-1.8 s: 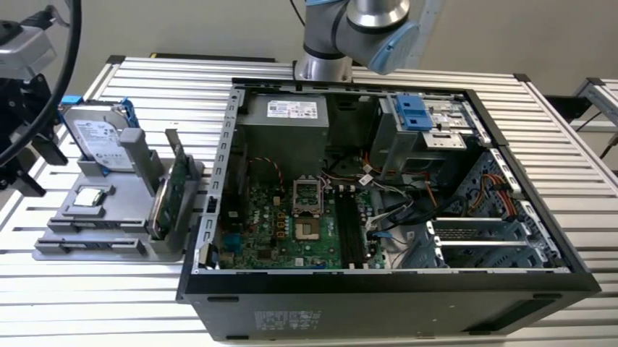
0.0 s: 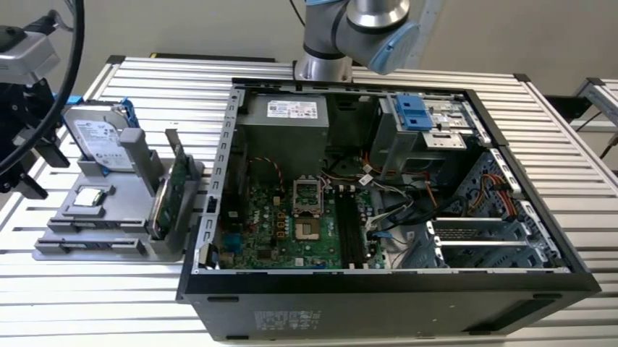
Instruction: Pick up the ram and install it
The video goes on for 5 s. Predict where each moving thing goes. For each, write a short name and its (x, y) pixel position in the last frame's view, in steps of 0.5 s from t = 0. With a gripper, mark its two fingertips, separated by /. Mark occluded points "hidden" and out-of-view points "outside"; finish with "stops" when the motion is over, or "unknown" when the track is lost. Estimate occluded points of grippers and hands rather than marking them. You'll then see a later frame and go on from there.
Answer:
gripper: (22, 207)/(63, 150) (22, 207)/(63, 150) (23, 208)/(64, 151) (25, 210)/(65, 153) (27, 212)/(67, 155) (30, 215)/(69, 159) (32, 217)/(70, 161) (34, 220)/(71, 164) stops

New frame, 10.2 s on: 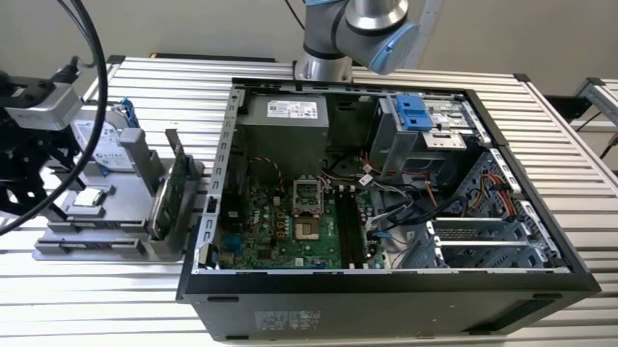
gripper: (45, 229)/(79, 174) (45, 230)/(79, 175) (46, 230)/(80, 175) (46, 231)/(80, 176) (47, 232)/(81, 178) (48, 234)/(81, 179) (48, 236)/(81, 182) (50, 237)/(82, 183) (51, 239)/(83, 184) stops

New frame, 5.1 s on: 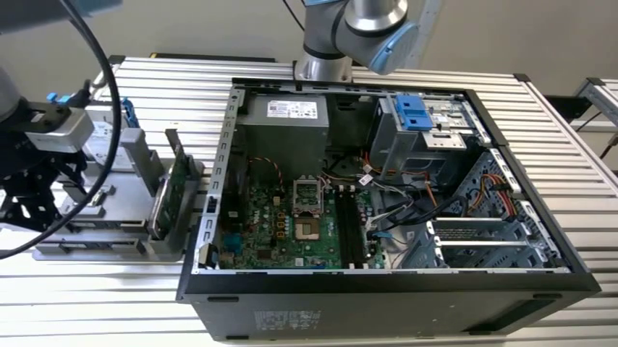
gripper: (53, 241)/(85, 187) (55, 242)/(86, 189) (56, 243)/(87, 190) (57, 245)/(88, 191) (58, 246)/(89, 192) (59, 247)/(90, 193) (61, 248)/(91, 195) (62, 249)/(92, 196) (62, 251)/(92, 198) stops

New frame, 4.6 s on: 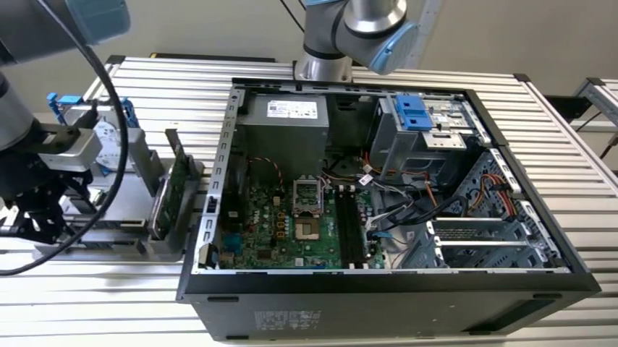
gripper: (61, 253)/(91, 199) (60, 255)/(90, 201) (59, 257)/(89, 203) (58, 261)/(89, 206) (58, 264)/(88, 210) (57, 269)/(87, 214) (57, 272)/(88, 216) (58, 274)/(88, 218) stops

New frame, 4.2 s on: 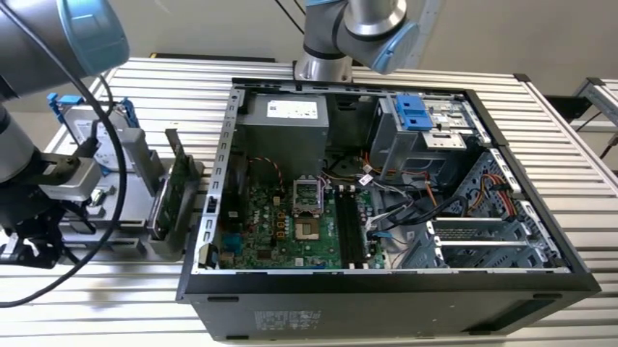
gripper: (60, 275)/(90, 220) (61, 276)/(91, 221) (63, 276)/(92, 221) (67, 275)/(96, 221) (71, 274)/(99, 220) (71, 274)/(99, 220) (72, 274)/(99, 220) stops

